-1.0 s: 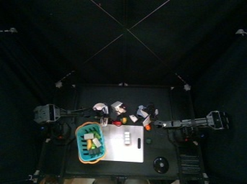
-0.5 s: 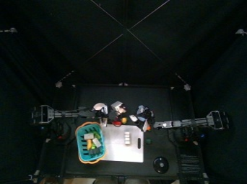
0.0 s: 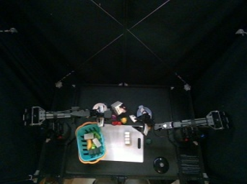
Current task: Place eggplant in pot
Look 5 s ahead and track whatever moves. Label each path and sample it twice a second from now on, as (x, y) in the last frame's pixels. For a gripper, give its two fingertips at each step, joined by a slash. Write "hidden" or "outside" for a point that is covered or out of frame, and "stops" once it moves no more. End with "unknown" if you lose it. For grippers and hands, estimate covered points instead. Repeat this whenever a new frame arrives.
purple eggplant: (112, 117) (105, 113) (103, 109) (101, 110) stops
robot's left gripper: (112, 114)/(112, 121) (105, 110)/(105, 116) (102, 107)/(104, 112) (101, 107)/(103, 114) (102, 107)/(103, 114) (101, 105)/(104, 112) (99, 106)/(102, 113) (101, 105)/(104, 113) (96, 101)/(99, 109) (95, 102)/(98, 110) (95, 103)/(98, 110)
robot's right gripper: (133, 128)/(135, 120) (132, 127)/(135, 119) (130, 127)/(133, 119) (130, 127)/(133, 119) (130, 127)/(133, 119) (130, 127)/(132, 119) (128, 127)/(131, 118) (121, 125)/(125, 118) (109, 127)/(114, 123) (101, 135)/(106, 131) (99, 135)/(105, 131)

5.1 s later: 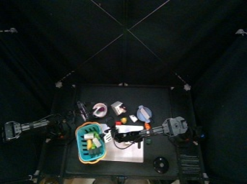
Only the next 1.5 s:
teal basket with toy food: (91, 143) (94, 143) (97, 144) (97, 143)
robot's right gripper: (99, 135)/(105, 131) (99, 134)/(104, 131) (101, 132)/(104, 130) (101, 130)/(104, 128)

